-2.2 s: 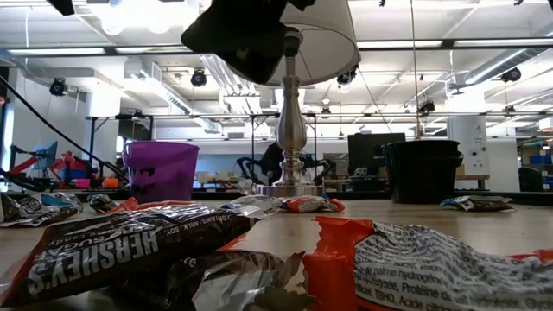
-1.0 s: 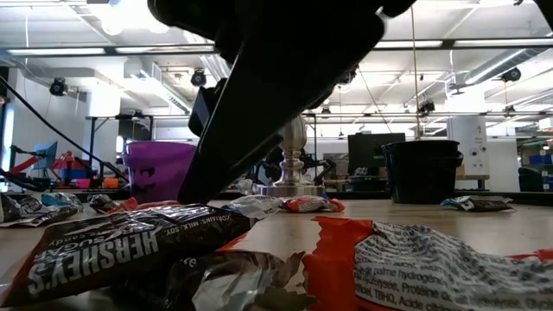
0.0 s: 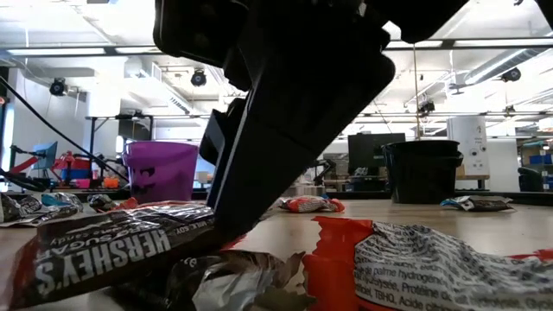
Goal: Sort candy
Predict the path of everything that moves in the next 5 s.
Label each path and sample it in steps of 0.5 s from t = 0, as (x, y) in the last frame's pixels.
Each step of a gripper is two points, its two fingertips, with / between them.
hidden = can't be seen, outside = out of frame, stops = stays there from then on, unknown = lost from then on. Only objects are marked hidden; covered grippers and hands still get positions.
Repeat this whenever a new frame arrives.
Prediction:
brown Hershey's Zero Sugar bar: (130, 249) (125, 234) (114, 188) (106, 109) (120, 57) (133, 48) (138, 52) (164, 68) (197, 88) (242, 224) (242, 224)
robot's right gripper: (240, 240)/(219, 256) (234, 255)/(229, 259) (232, 234)/(232, 234) (205, 135)/(205, 135) (172, 56)/(172, 56) (171, 44)/(171, 44) (171, 31)/(171, 31) (179, 37)/(179, 37) (190, 25)/(190, 25) (217, 115)/(217, 115) (251, 177)/(253, 181)

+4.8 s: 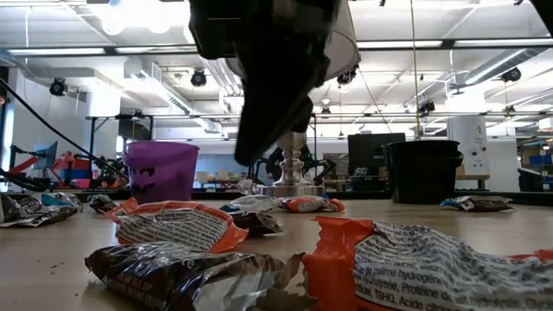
brown Hershey's Zero Sugar bar: (242, 224) (242, 224) (242, 224) (245, 222) (243, 218) (242, 166) hidden hidden hidden hidden hidden
robot's right gripper: (246, 169)/(246, 170) (227, 167)/(236, 178) (217, 190)/(231, 201) (235, 243)/(248, 244) (249, 252)/(253, 252) (246, 189)/(246, 190) outside outside outside outside outside

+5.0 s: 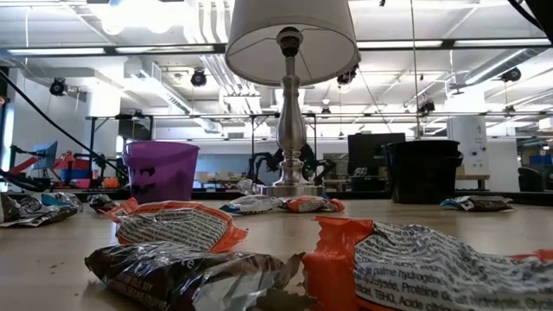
robot's left gripper: outside outside outside outside outside outside outside (52, 19)/(24, 5) (48, 22)/(23, 11) (51, 28)/(29, 18) (83, 25)/(77, 17)
robot's right gripper: outside outside outside/(232, 15) outside/(242, 22) outside/(243, 26) (247, 5)/(259, 35) (319, 74)/(330, 78) (369, 128)/(383, 122) (415, 144)/(424, 135) (445, 120)/(451, 120) (485, 140)/(475, 141)

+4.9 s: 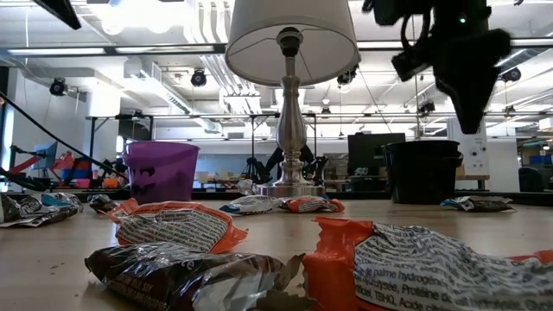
brown wrapped candy bar: (484, 204) (484, 204) (484, 204) (484, 204) (484, 204) (486, 203) (457, 177) (406, 135) (312, 72) (207, 10) hidden
robot's left gripper: (76, 27)/(67, 18) (88, 24)/(86, 15) (91, 25)/(90, 16) (91, 25)/(90, 16) (91, 25)/(90, 16) (91, 25)/(90, 16) (91, 25)/(90, 17) (89, 5)/outside outside outside outside
robot's right gripper: (471, 134)/(468, 133) (514, 173)/(490, 174) (499, 194)/(480, 193) (500, 201)/(482, 200) (502, 205)/(484, 203) (509, 215)/(496, 213) (509, 210)/(508, 210) (419, 149)/(419, 149) (307, 70)/(307, 72) (200, 21)/(200, 23) (146, 1)/(147, 3)

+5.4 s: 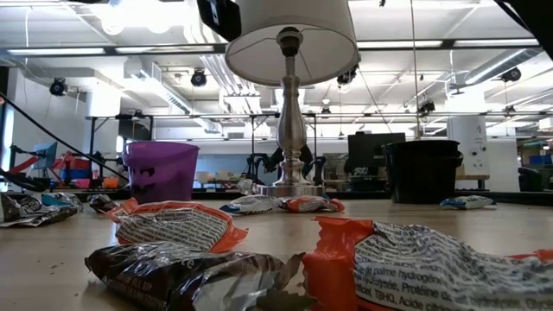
robot's left gripper: outside outside outside outside outside outside outside (33, 8)/outside (58, 10)/outside stops
robot's right gripper: outside outside outside outside/(179, 27) (205, 20)/(217, 51) (209, 23)/(220, 53) (209, 24)/(220, 54) (196, 40)/(207, 72) (175, 89)/(191, 120) (189, 149)/(205, 174) (198, 187)/(214, 208)

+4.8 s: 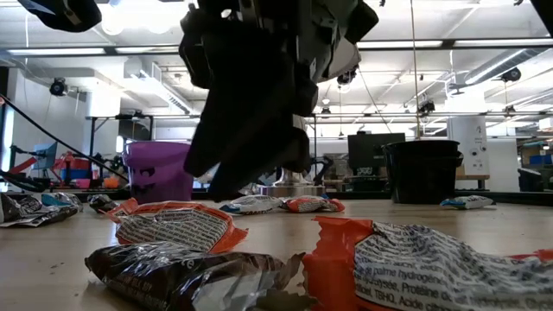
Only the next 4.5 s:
orange and white wrapped candy: (175, 226) (177, 227) (174, 225) (107, 112) (110, 29) (109, 14) (110, 15) (109, 15) (98, 35) (114, 75)
robot's left gripper: (59, 7)/outside (78, 11)/outside (93, 16)/outside (110, 9)/outside (116, 7)/outside (107, 21)/outside (125, 38)/(106, 10) (114, 18)/(109, 11) (102, 30)/(100, 29) (110, 73)/(110, 72)
robot's right gripper: (202, 184)/(218, 205) (191, 237)/(209, 253) (204, 254)/(206, 256) (136, 133)/(137, 136) (132, 49)/(133, 51) (134, 28)/(136, 31) (133, 25)/(134, 28) (128, 17)/(137, 33) (152, 15)/(165, 40) (260, 73)/(268, 89)

